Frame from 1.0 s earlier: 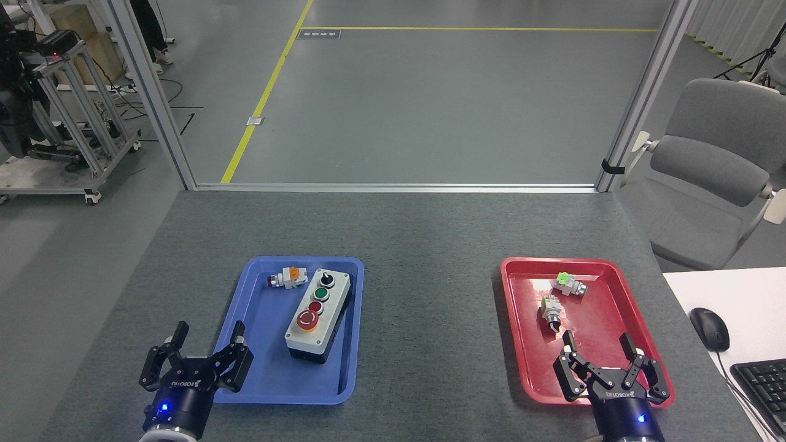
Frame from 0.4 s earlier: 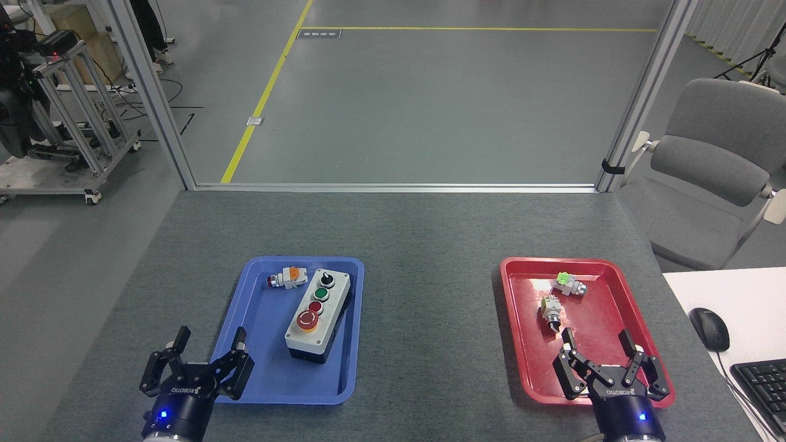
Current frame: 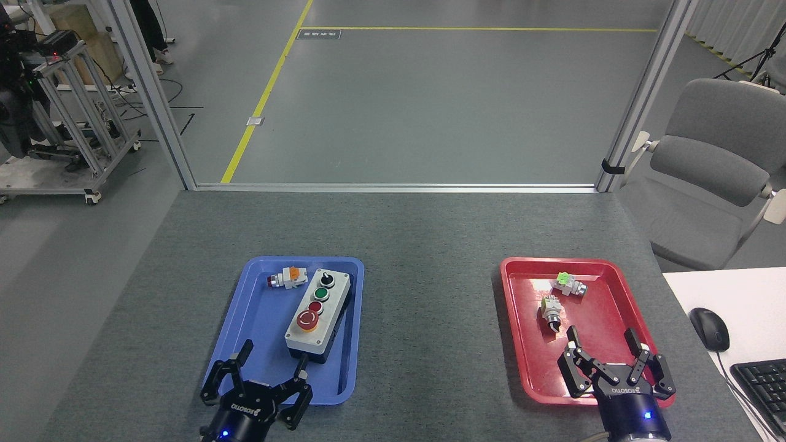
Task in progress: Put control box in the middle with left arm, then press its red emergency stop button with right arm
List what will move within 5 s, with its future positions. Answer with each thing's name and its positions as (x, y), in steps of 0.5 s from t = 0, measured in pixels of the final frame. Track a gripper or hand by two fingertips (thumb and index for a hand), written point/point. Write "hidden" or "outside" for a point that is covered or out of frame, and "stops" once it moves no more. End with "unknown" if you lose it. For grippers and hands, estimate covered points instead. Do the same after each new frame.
grey control box with buttons: (318, 314) (318, 314) (318, 314) (320, 314) (325, 314) (327, 303) (318, 277) (373, 303) (428, 326) (432, 336) (433, 339)
left robot hand: (305, 357)/(248, 343) (324, 348)/(271, 335) (329, 349)/(277, 332) (337, 341)/(285, 330) (345, 337)/(294, 329) (346, 327)/(295, 317) (337, 307)/(284, 288) (388, 337)/(333, 320) (441, 362)/(390, 335) (444, 370)/(396, 342) (409, 368)/(362, 342)
right robot hand: (572, 328)/(629, 330) (578, 327)/(636, 329) (591, 324)/(651, 327) (594, 323)/(654, 326) (598, 321)/(659, 324) (610, 321)/(672, 325) (614, 323)/(676, 328) (615, 322)/(677, 329) (607, 322)/(667, 329) (597, 325)/(657, 331) (560, 329)/(614, 331)
robot's left gripper: (253, 340)/(303, 352) (274, 334)/(320, 343) (279, 332)/(324, 340) (289, 325)/(333, 332) (300, 325)/(343, 332) (327, 316)/(327, 316) (305, 280)/(305, 280) (387, 322)/(387, 322) (423, 335)/(423, 335) (405, 335)/(445, 357) (370, 346)/(412, 372)
robot's right gripper: (625, 330)/(573, 329) (632, 327)/(579, 327) (646, 327)/(592, 326) (650, 326)/(595, 325) (651, 323)/(596, 322) (668, 324)/(612, 321) (674, 328)/(617, 323) (673, 329)/(617, 323) (664, 328)/(609, 322) (655, 330)/(601, 325) (615, 337)/(563, 335)

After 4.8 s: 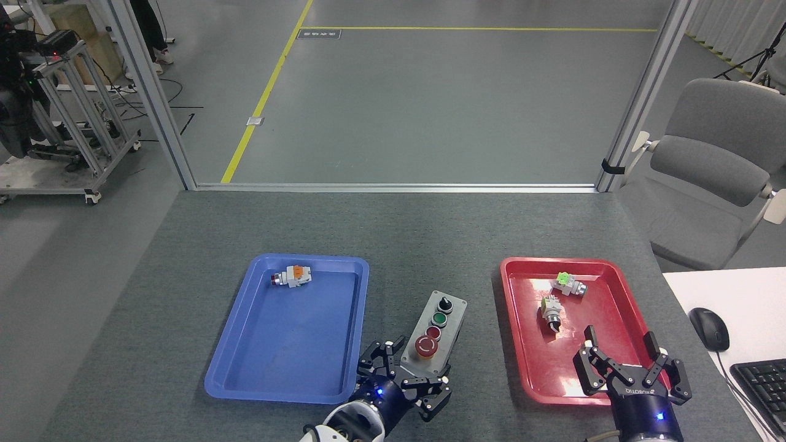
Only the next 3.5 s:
left robot hand: (447, 367)/(402, 340) (357, 370)/(308, 344) (269, 299)/(216, 298) (259, 298)/(206, 301) (260, 309)/(208, 312) (264, 318)/(212, 322) (274, 324)/(224, 328) (274, 324)/(224, 328)
right robot hand: (589, 328)/(648, 333) (519, 331)/(565, 329) (438, 368)/(449, 314) (408, 378)/(417, 329) (409, 372)/(420, 325) (425, 353)/(442, 317) (497, 303)/(534, 305) (562, 318)/(621, 324)
robot's left gripper: (401, 339)/(442, 363) (308, 342)/(352, 365) (216, 297)/(264, 297) (207, 301)/(255, 298) (204, 303)/(252, 299) (217, 325)/(263, 319) (223, 328)/(270, 322) (224, 328)/(270, 322)
robot's right gripper: (644, 333)/(590, 328) (549, 327)/(528, 328) (447, 318)/(447, 318) (416, 331)/(416, 331) (415, 343)/(415, 343) (443, 313)/(424, 318) (550, 309)/(500, 310) (623, 328)/(569, 321)

